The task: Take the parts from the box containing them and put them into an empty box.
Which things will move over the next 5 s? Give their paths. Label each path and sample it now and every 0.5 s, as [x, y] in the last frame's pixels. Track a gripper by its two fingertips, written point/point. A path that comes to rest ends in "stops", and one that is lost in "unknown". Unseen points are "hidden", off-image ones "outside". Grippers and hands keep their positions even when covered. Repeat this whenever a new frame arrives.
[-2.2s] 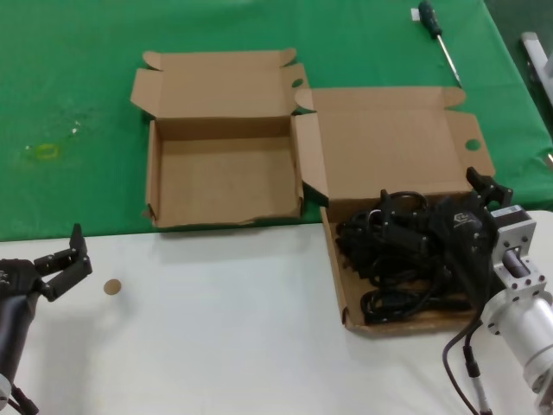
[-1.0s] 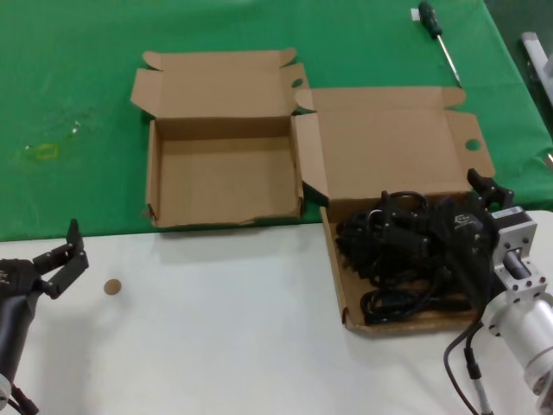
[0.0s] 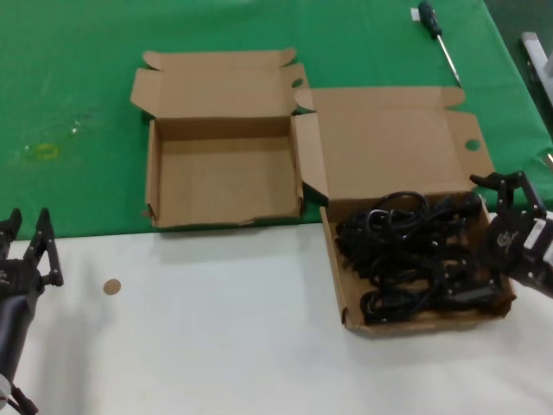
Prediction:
bundled black power cord: [421, 217] [421, 217] [421, 217] [417, 217] [408, 215] [394, 189] [330, 160] [250, 147] [217, 158] [217, 164] [217, 169]
robot's left gripper: [19, 217]/[47, 215] [27, 215]/[39, 214] stops
robot's right gripper: [428, 258]/[475, 180] [441, 263]/[461, 178] [423, 247]/[437, 173] [421, 233]/[430, 180] [416, 219]/[420, 196] [417, 207]/[419, 189] [348, 159]/[351, 142] [260, 153]/[262, 136] [227, 164]/[229, 148] [230, 159]/[231, 143] [231, 165]/[233, 139]

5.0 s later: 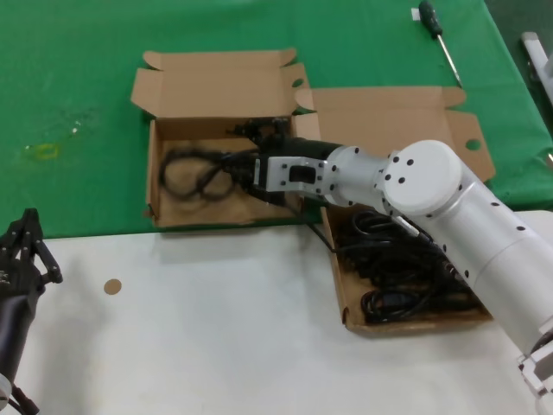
robot's left gripper: [30, 215]/[37, 214] [30, 215]/[37, 214] [29, 215]/[37, 214] [24, 216]/[42, 214] [8, 219]/[56, 216] outside/[71, 221] outside/[77, 225] stops
robot's right gripper: [231, 165]/[233, 139] [237, 171]/[241, 119] [241, 176]/[250, 101] [242, 183]/[264, 100] [253, 182]/[297, 107] [281, 181]/[342, 119] [323, 184]/[396, 139] [375, 193]/[456, 167] [390, 196]/[472, 175] stops

